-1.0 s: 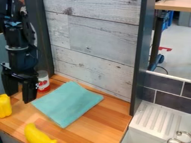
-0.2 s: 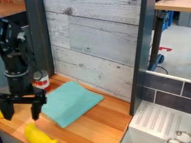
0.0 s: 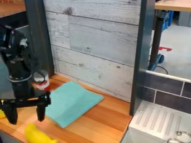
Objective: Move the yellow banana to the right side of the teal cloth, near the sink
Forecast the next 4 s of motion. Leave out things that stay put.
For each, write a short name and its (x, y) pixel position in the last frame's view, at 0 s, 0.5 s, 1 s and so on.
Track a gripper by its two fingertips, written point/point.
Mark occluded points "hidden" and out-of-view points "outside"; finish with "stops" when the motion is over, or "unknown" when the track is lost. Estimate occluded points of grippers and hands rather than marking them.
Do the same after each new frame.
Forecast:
yellow banana: (38, 136) (38, 136) (35, 137) (51, 129) (68, 122) (85, 115) (94, 117) (100, 120) (102, 119)
black robot gripper: (41, 121)/(14, 124) (40, 126)/(14, 132) (43, 134)/(19, 142) (60, 128)/(40, 133) (77, 122)/(60, 123) (94, 117)/(81, 113) (102, 119)/(90, 114) (108, 121)/(96, 116) (115, 115)/(100, 110)

